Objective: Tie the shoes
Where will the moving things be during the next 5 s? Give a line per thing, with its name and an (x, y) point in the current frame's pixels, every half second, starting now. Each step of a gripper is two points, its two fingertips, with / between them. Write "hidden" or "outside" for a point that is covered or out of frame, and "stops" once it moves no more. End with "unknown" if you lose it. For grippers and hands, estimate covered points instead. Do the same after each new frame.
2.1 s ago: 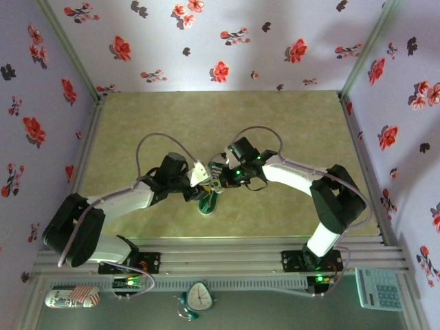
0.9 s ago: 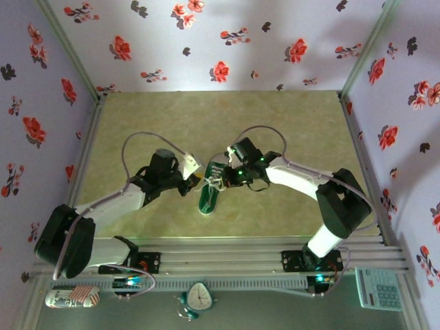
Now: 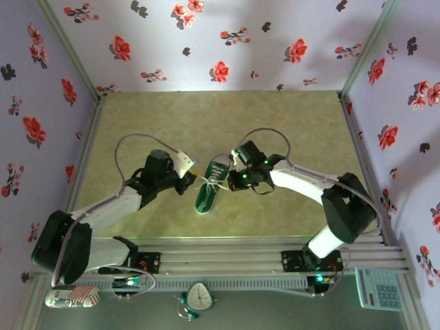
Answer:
robot's left gripper: (196, 173)/(197, 173) (195, 174)/(195, 174) (195, 174)/(195, 174) (193, 173)/(194, 173) (204, 175)/(212, 190) (209, 182)/(215, 195) (208, 185)/(208, 185) (202, 182)/(203, 182) stops
robot's right gripper: (230, 185)/(231, 185) (237, 183)/(237, 183) (244, 182)/(244, 182) (251, 183)/(251, 183) (242, 181)/(242, 181) (241, 181)/(242, 181) (241, 181)/(242, 181) (241, 178)/(241, 178) (246, 177)/(247, 177) stops

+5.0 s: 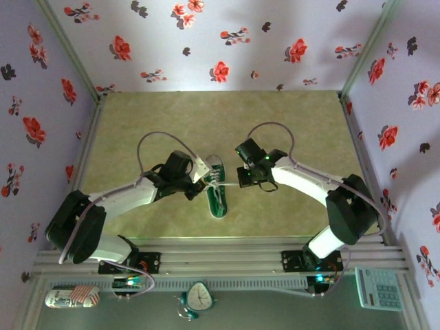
robot's right gripper: (247, 179)/(247, 179) (211, 157)/(217, 156) (222, 164)/(229, 162) (217, 188)/(224, 186) (215, 190)/(218, 189) (219, 189)/(219, 189) (231, 198)/(232, 198) (242, 202)/(247, 201) (219, 176)/(228, 175) (213, 178)/(219, 177) (222, 178)/(222, 178)

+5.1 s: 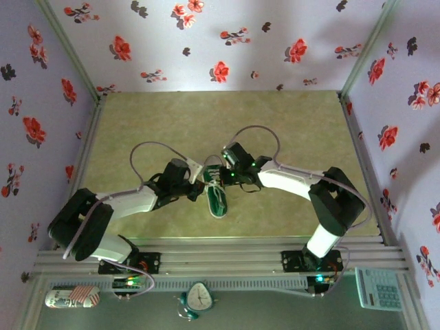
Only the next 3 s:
robot's left gripper: (203, 184)/(204, 184) (201, 182)/(201, 182) (189, 167)/(207, 178) (119, 167)/(146, 164) (120, 169)/(144, 168) (123, 155)/(147, 154) (124, 154)/(147, 153)
robot's right gripper: (224, 177)/(225, 177) (228, 177)/(229, 176) (227, 163)/(250, 160) (287, 148)/(312, 154) (294, 151)/(318, 153) (298, 152)/(322, 157) (297, 151)/(320, 156)

